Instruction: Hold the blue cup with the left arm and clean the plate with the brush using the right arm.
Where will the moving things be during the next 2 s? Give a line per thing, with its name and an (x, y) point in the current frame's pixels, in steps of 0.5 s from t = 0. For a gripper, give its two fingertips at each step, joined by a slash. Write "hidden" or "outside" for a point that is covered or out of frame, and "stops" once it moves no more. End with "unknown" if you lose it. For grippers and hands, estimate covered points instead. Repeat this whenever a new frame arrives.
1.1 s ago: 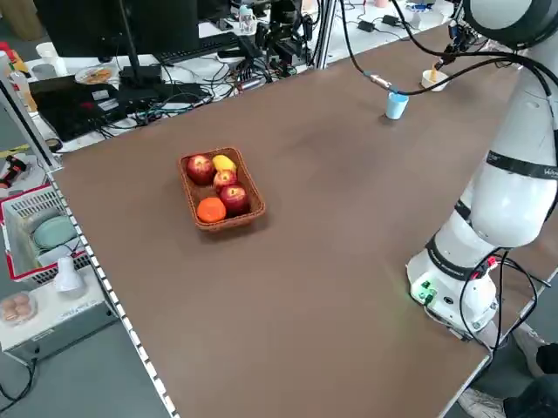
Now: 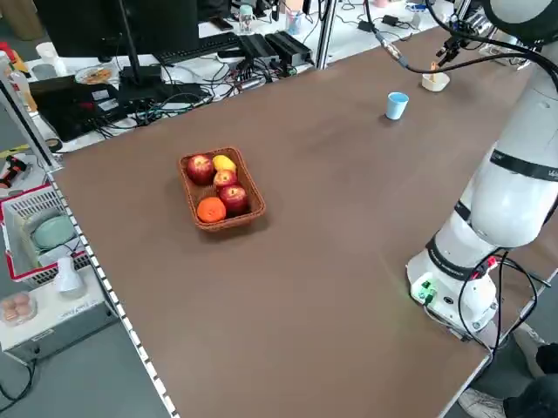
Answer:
black robot gripper: (436, 54)/(439, 65) (445, 37)/(449, 48) outside outside outside

